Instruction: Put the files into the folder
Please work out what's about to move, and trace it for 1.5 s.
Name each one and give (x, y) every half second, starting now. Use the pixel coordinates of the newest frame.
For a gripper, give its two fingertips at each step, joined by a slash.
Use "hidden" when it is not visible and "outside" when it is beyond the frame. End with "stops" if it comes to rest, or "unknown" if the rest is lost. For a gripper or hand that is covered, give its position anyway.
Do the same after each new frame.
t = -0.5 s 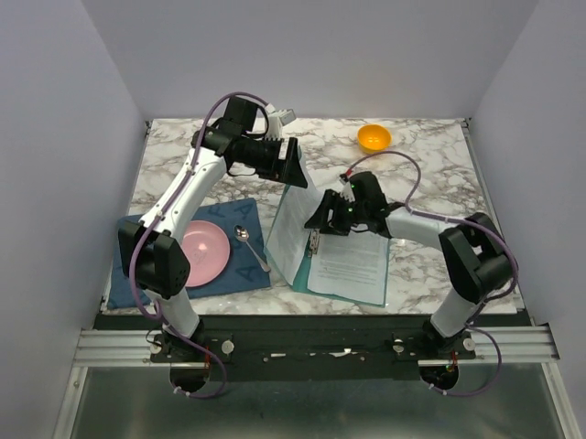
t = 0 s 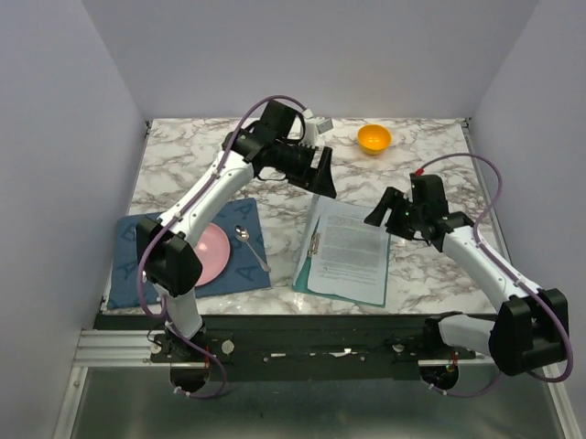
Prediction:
robot's left gripper: (319, 189)/(337, 195) (358, 212)/(377, 225) (299, 182)/(323, 195) (280, 206)/(304, 218)
robot's right gripper: (367, 220)/(387, 230) (393, 244)/(416, 257) (391, 246)/(416, 260) (375, 230)/(399, 245)

